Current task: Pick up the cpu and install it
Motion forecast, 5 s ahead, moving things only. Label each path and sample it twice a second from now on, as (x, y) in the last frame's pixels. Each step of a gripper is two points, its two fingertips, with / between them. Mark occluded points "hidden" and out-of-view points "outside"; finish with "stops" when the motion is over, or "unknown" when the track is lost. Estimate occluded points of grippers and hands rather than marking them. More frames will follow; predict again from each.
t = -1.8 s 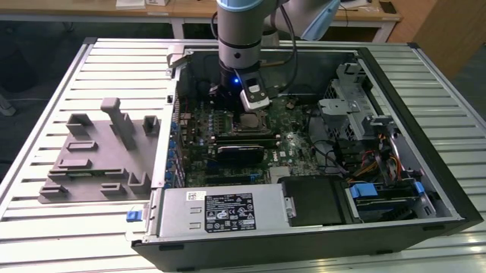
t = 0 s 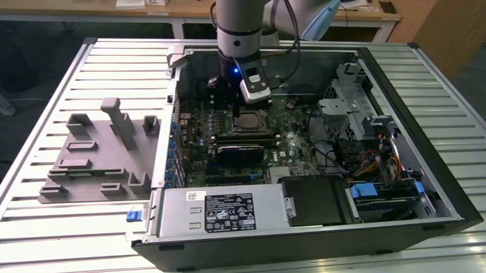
gripper: (237, 117)/(236, 117) (239, 117)/(239, 117) (247, 117)/(247, 117) (249, 116)/(249, 116) (250, 112)/(249, 112) (250, 112)/(249, 112) (250, 112)/(249, 112) (250, 112)/(249, 112) (248, 112)/(247, 112) (243, 112)/(243, 112) (237, 112)/(237, 112)

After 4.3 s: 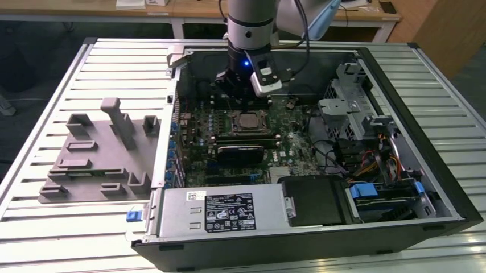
gripper: (245, 112)/(245, 112) (239, 112)/(239, 112) (234, 113)/(234, 113) (231, 113)/(231, 113) (228, 113)/(227, 113) (225, 113)/(224, 113) (223, 110)/(223, 110) (223, 107)/(222, 107) stops

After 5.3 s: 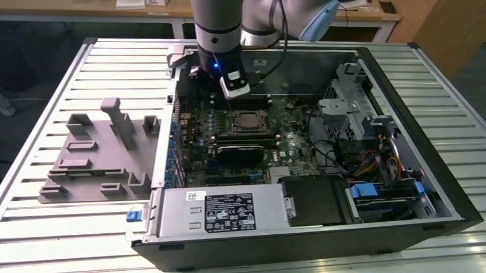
metal CPU socket lever: (227, 102) (230, 101) (236, 103) (245, 105) stops
gripper: (222, 104)/(222, 104) (224, 103)/(224, 103) (230, 103)/(230, 103) (237, 103)/(236, 103) (239, 103)/(238, 103) (239, 103)/(238, 103) (240, 104)/(240, 104) (242, 104)/(241, 104) (244, 105)/(244, 105) (249, 106)/(248, 105) (251, 106)/(250, 106)

